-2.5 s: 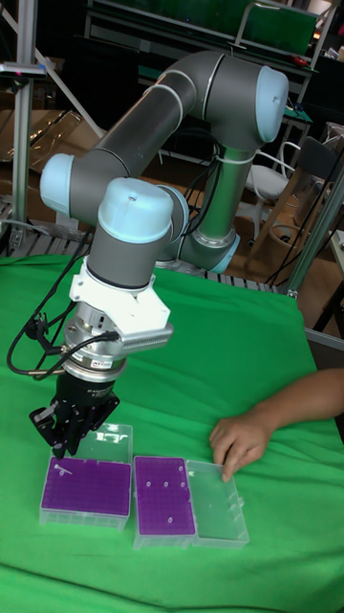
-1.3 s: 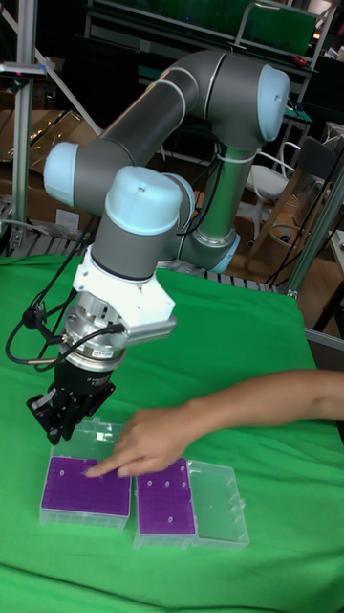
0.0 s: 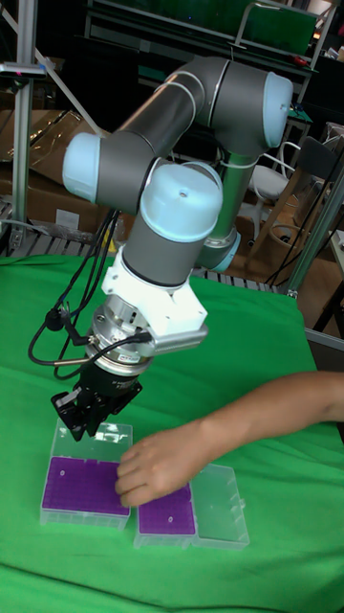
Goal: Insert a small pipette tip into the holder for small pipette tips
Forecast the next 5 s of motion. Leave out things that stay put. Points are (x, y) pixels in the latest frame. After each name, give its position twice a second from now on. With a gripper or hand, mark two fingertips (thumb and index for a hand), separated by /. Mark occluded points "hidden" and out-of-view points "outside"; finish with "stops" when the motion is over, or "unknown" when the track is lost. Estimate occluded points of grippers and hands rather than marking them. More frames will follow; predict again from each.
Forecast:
clear pipette tip: hidden (158, 439) (115, 449) (71, 461) (67, 469) (65, 474) (67, 470) (69, 466) stops
purple tip holder with clear lid: (88, 474) (88, 474) (87, 474) (85, 474) (84, 474) (84, 473) (86, 471) (87, 468) stops
black robot gripper: (77, 440)/(91, 436) (77, 430)/(91, 425) (86, 429)/(100, 424) (95, 430)/(109, 426) (99, 431)/(113, 427) (105, 435)/(120, 431) (119, 451)/(135, 447) (134, 467)/(150, 464) (141, 479)/(157, 475) (144, 487)/(159, 484) (143, 488)/(158, 486)
human hand: (126, 498)/(119, 478) (155, 446)/(148, 445) (118, 445)/(111, 444) (77, 453)/(68, 449) (83, 445)/(72, 444) (99, 442)/(86, 443) (156, 456)/(143, 459) (213, 470)/(201, 476) (236, 477)/(224, 483) stops

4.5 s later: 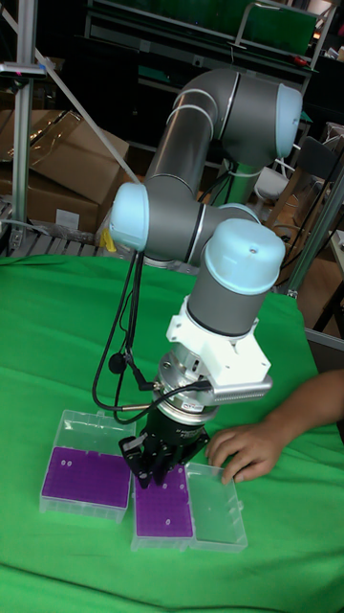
clear pipette tip: (147, 487) hidden hidden hidden hidden hidden hidden (144, 476) (132, 470) (109, 465) (86, 461)
black robot gripper: (144, 487)/(159, 484) (143, 488)/(158, 486) (143, 490)/(156, 487) (143, 491)/(155, 489) (145, 492)/(154, 491) (147, 491)/(153, 490) (148, 485)/(153, 484) (146, 479)/(151, 478) (133, 472)/(138, 471) (110, 466)/(116, 465) (89, 463)/(95, 461)

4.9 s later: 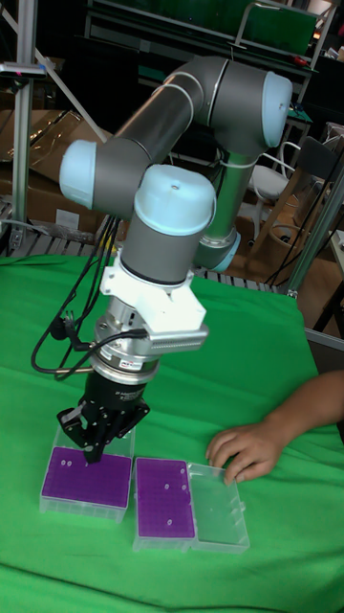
clear pipette tip: (69, 465) (69, 465) (69, 465) (69, 465) (69, 466) (70, 469) (71, 470) (72, 470) stops
clear pipette tip: (88, 461) (80, 461) (77, 463) (76, 464) (76, 465) (77, 462) (80, 463) (82, 466) (81, 468) stops
black robot gripper: (90, 463)/(96, 461) (82, 462)/(88, 461) (79, 463)/(85, 462) (78, 464)/(84, 463) (78, 465)/(84, 463) (79, 462)/(85, 461) (82, 463)/(88, 461) (83, 465)/(89, 464) (83, 467)/(90, 466) stops
human hand: (236, 479)/(227, 484) (236, 479)/(227, 484) (204, 467)/(193, 470) (164, 451)/(150, 452) (140, 442)/(125, 441) (140, 443)/(125, 442) (137, 442)/(126, 441) (135, 441)/(127, 441) (135, 441)/(127, 442) stops

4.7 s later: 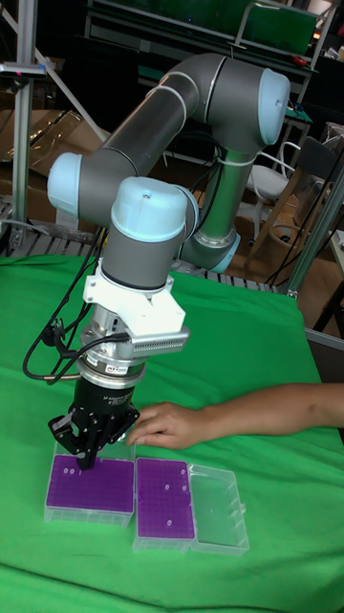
black robot gripper: (83, 470)/(90, 468) (83, 469)/(89, 468) (82, 469)/(89, 467) (81, 469)/(89, 466) (77, 468)/(91, 463) (76, 469)/(91, 464) (76, 471)/(91, 466) (76, 472)/(91, 468) (107, 474)/(122, 470) (146, 475)/(162, 474) (167, 476)/(182, 476)
human hand: (136, 442)/(128, 444) (136, 442)/(128, 444) (136, 442)/(128, 444) (136, 442)/(128, 444) (136, 442)/(128, 444) (136, 442)/(128, 444) (137, 442)/(129, 444) (137, 443)/(130, 444) (176, 459)/(164, 458) (225, 479)/(207, 475) (243, 488)/(227, 484)

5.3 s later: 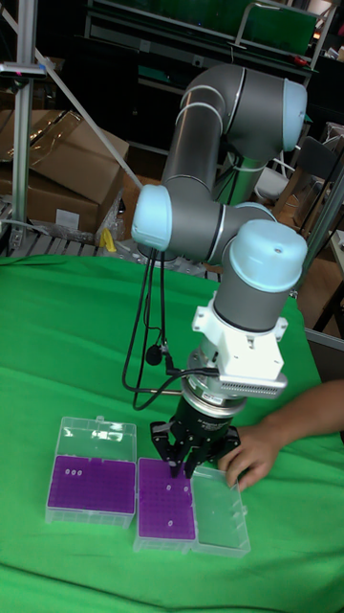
clear pipette tip: (185, 473) (185, 473) (185, 473) (185, 473) (185, 473) (185, 473) (185, 473) (185, 473) hidden hidden (164, 465)
black robot gripper: (174, 477)/(188, 478) (177, 475)/(189, 476) (178, 474)/(190, 475) (178, 474)/(189, 475) (179, 474)/(189, 475) (179, 475)/(189, 476) (180, 476)/(190, 477) (180, 476)/(189, 477) (179, 475)/(186, 476) (177, 473)/(182, 474) (168, 467)/(173, 468)

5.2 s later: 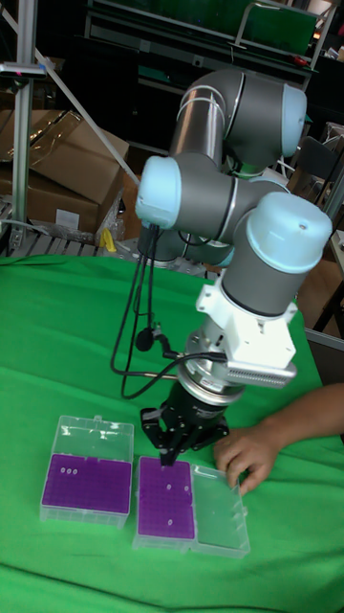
clear pipette tip: (69, 472) (69, 472) (69, 477) (70, 482) (70, 486) stops
clear pipette tip: (75, 473) (75, 473) (76, 477) (76, 482) (76, 486) stops
clear pipette tip: (164, 465) (124, 475) (106, 478) (93, 479) (83, 480) (85, 480) (86, 481) (86, 482) (86, 484) stops
purple tip holder with clear lid: (88, 472) (88, 472) (89, 476) (89, 481) (90, 484) stops
black robot gripper: (164, 465)/(169, 465) (125, 474)/(130, 474) (106, 477)/(112, 476) (93, 477)/(99, 476) (83, 477)/(89, 476) (85, 477)/(91, 476) (86, 478)/(92, 477) (87, 480)/(93, 479) (87, 482)/(93, 480) (105, 482)/(114, 481) (129, 484)/(140, 482)
human hand: (241, 493)/(232, 487) (172, 456)/(157, 449) (156, 451)/(137, 444) (152, 453)/(131, 447) (149, 455)/(126, 449) (149, 455)/(127, 449) (149, 455)/(128, 449) (149, 455)/(129, 449) (149, 455)/(130, 450) (174, 465)/(155, 460) (205, 477)/(188, 473)

